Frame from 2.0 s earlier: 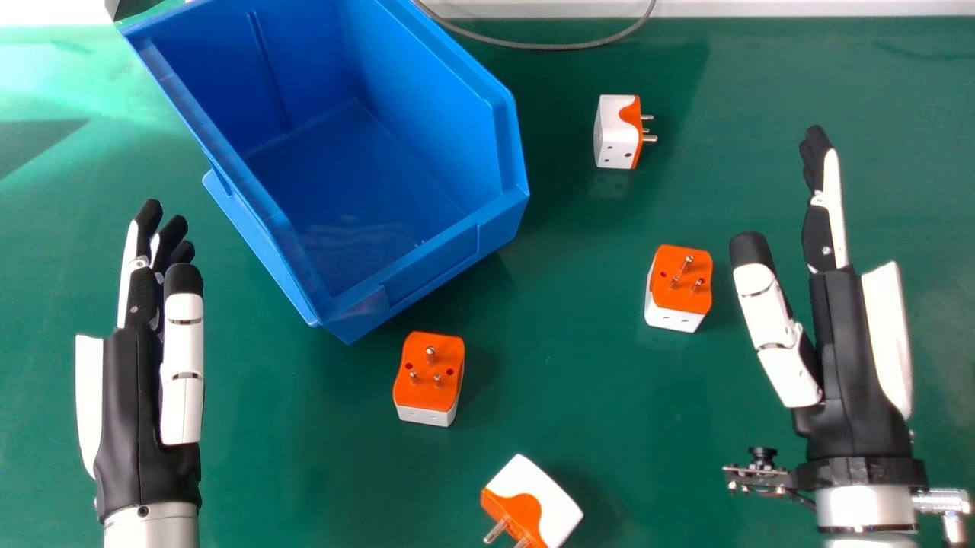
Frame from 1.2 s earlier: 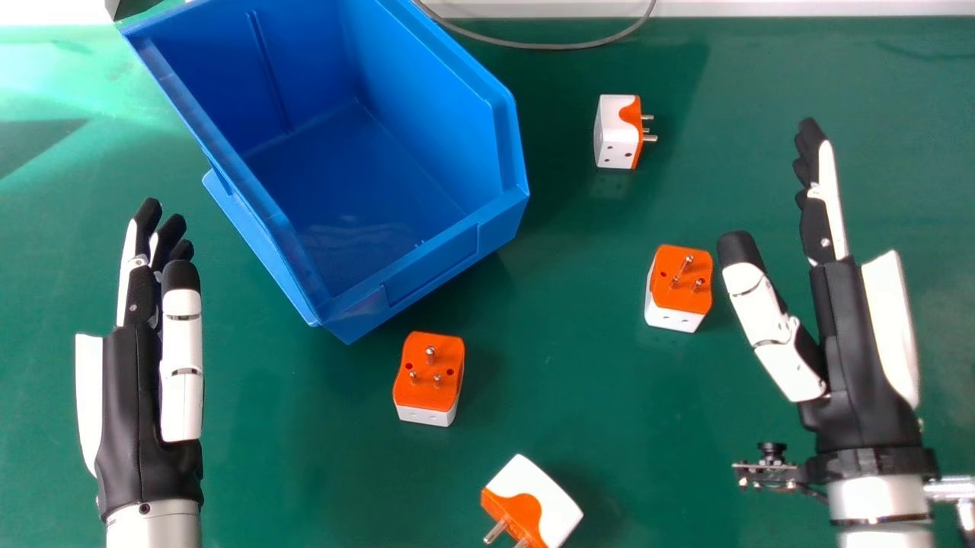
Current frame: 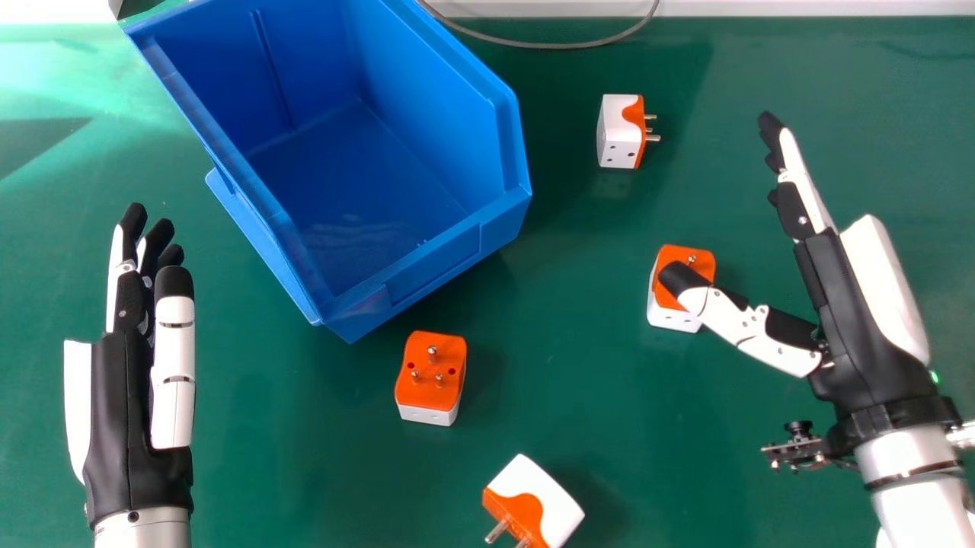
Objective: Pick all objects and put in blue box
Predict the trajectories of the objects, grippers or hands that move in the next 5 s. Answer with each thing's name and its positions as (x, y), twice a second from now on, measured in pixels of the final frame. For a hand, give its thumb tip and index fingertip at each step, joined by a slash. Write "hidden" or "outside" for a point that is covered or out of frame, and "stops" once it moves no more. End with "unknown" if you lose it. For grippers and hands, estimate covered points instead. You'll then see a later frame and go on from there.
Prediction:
left robot hand: (174, 274)/(136, 209) (172, 279)/(134, 215) (171, 274)/(129, 210) (167, 276)/(127, 212) (167, 278)/(126, 214) (166, 280)/(125, 216) (161, 279)/(117, 215) (161, 279)/(117, 215) (161, 286)/(117, 221) (170, 290)/(127, 224) (172, 290)/(135, 225)
right robot hand: (669, 272)/(766, 119) (655, 297)/(736, 145) (641, 315)/(707, 164) (646, 323)/(697, 174) (656, 332)/(690, 184) (676, 353)/(681, 208) (686, 362)/(676, 224) (692, 353)/(682, 222) (699, 346)/(687, 221) (696, 346)/(686, 225) (679, 343)/(672, 225)

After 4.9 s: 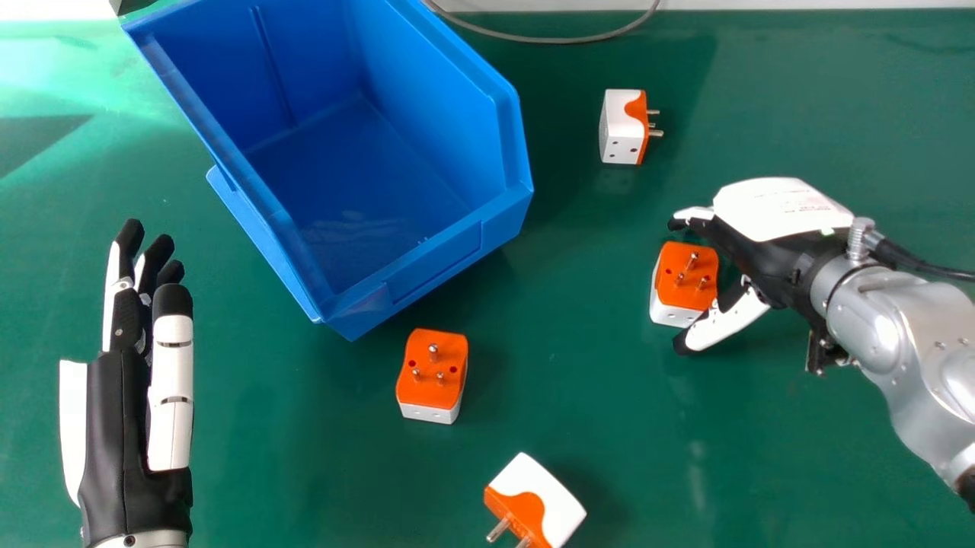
orange and white plug adapter: (681, 286) (681, 286) (680, 279) (680, 272) (679, 271) (677, 270) (677, 264) (687, 259) (670, 249) (578, 244) (504, 247)
right robot hand: (681, 344)/(673, 225) (673, 338)/(669, 222) (683, 328)/(674, 224) (693, 317)/(679, 225) (695, 315)/(679, 225) (694, 314)/(677, 224) (692, 312)/(678, 218) (701, 311)/(688, 209) (683, 306)/(666, 194) (596, 307)/(567, 185) (529, 309)/(489, 184)

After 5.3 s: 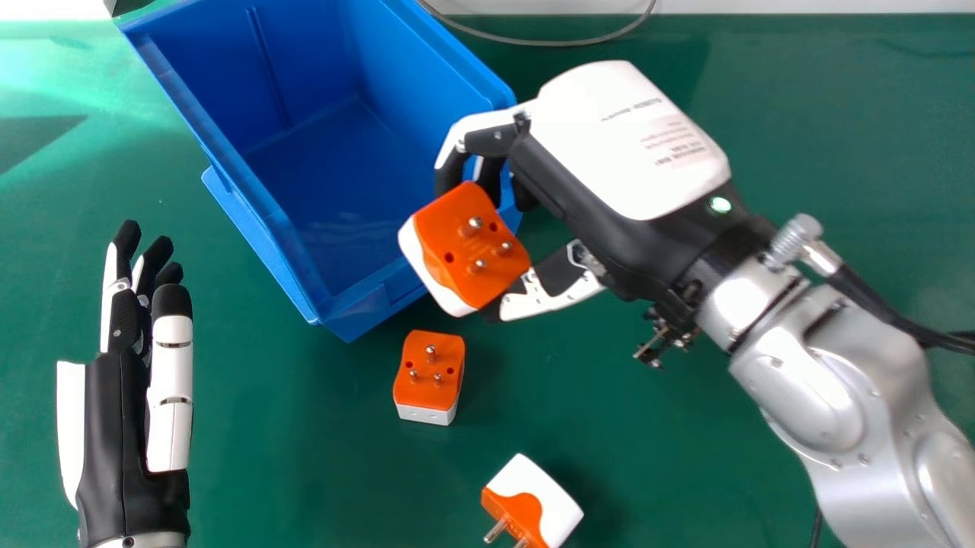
orange and white plug adapter: (463, 250) (405, 229) (364, 199) (340, 180) (318, 168) (310, 188) (319, 187) (320, 187) (331, 200) (335, 205) (338, 204)
right robot hand: (492, 311)/(446, 186) (435, 287)/(388, 168) (395, 255)/(346, 142) (373, 232)/(323, 124) (353, 218)/(301, 113) (348, 233)/(292, 135) (359, 232)/(303, 135) (360, 231)/(303, 133) (372, 245)/(313, 149) (376, 248)/(318, 154) (380, 246)/(321, 154)

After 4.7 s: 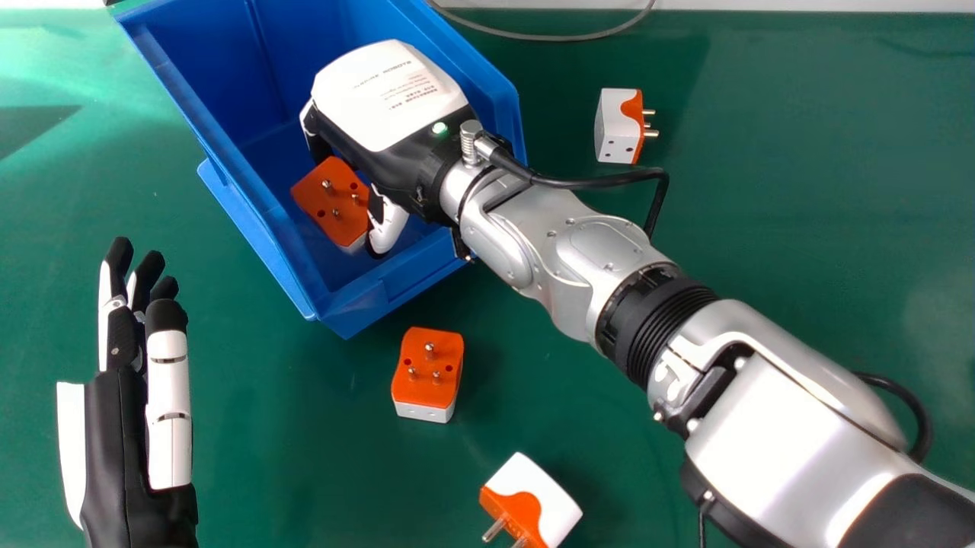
orange and white plug adapter: (335, 204) (340, 204) (350, 221) (356, 227) (359, 225) stops
right robot hand: (376, 247)/(318, 154) (382, 245)/(323, 154) (386, 240)/(313, 141) (380, 230)/(301, 123) (368, 217)/(287, 103) (356, 204)/(273, 82) (390, 213)/(301, 71) (434, 252)/(349, 94) (481, 268)/(421, 97) (525, 254)/(502, 72) (570, 241)/(582, 47)

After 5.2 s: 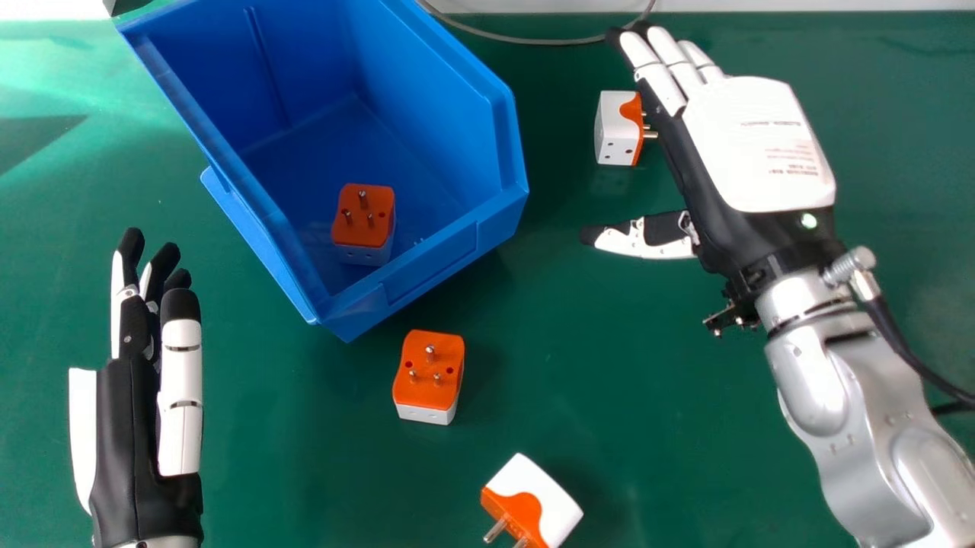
left robot hand: (180, 295)/(134, 234) (180, 292)/(132, 230) (180, 288)/(130, 226) (177, 289)/(128, 227) (174, 295)/(123, 234) (170, 299)/(120, 237) (168, 300)/(118, 238) (169, 296)/(121, 234) (161, 302)/(115, 240) (154, 307)/(109, 246) (144, 311)/(100, 249)
right robot hand: (588, 236)/(614, 37) (603, 214)/(617, 41) (617, 192)/(619, 45) (625, 178)/(622, 43) (625, 196)/(612, 77) (621, 206)/(606, 99) (622, 195)/(610, 96) (617, 180)/(611, 77) (620, 177)/(612, 67) (622, 173)/(612, 57) (621, 179)/(612, 66)

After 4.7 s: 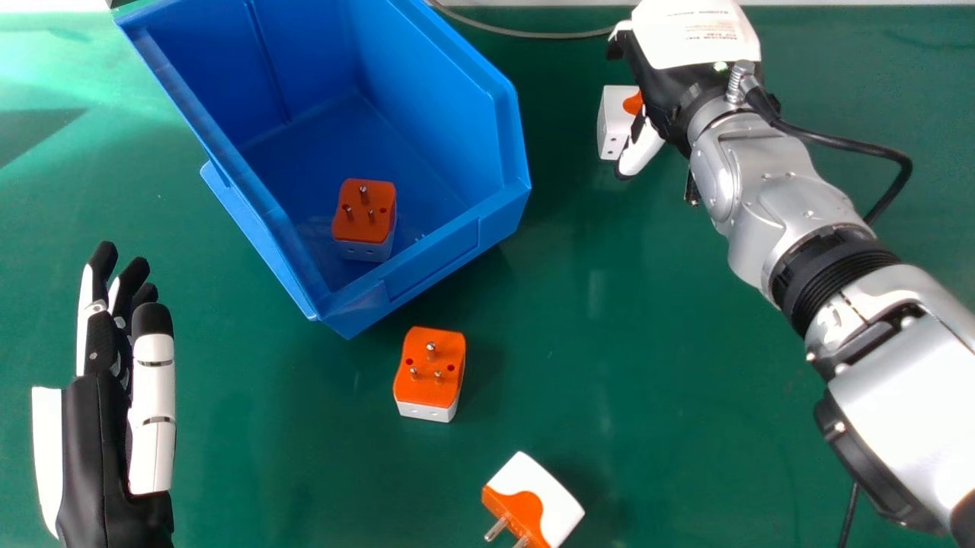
left robot hand: (151, 309)/(107, 248) (139, 312)/(95, 250) (127, 316)/(84, 251) (117, 320)/(75, 253) (120, 314)/(75, 247) (139, 311)/(94, 244) (142, 313)/(98, 246) (144, 317)/(98, 249) (132, 324)/(79, 255) (118, 329)/(57, 257) (111, 330)/(53, 258)
right robot hand: (623, 172)/(612, 53) (620, 183)/(611, 75) (618, 194)/(610, 97) (617, 205)/(611, 123) (615, 201)/(614, 134) (620, 192)/(617, 116) (607, 188)/(615, 72) (597, 188)/(614, 36) (596, 201)/(614, 44) (594, 211)/(614, 62) (596, 217)/(616, 81)

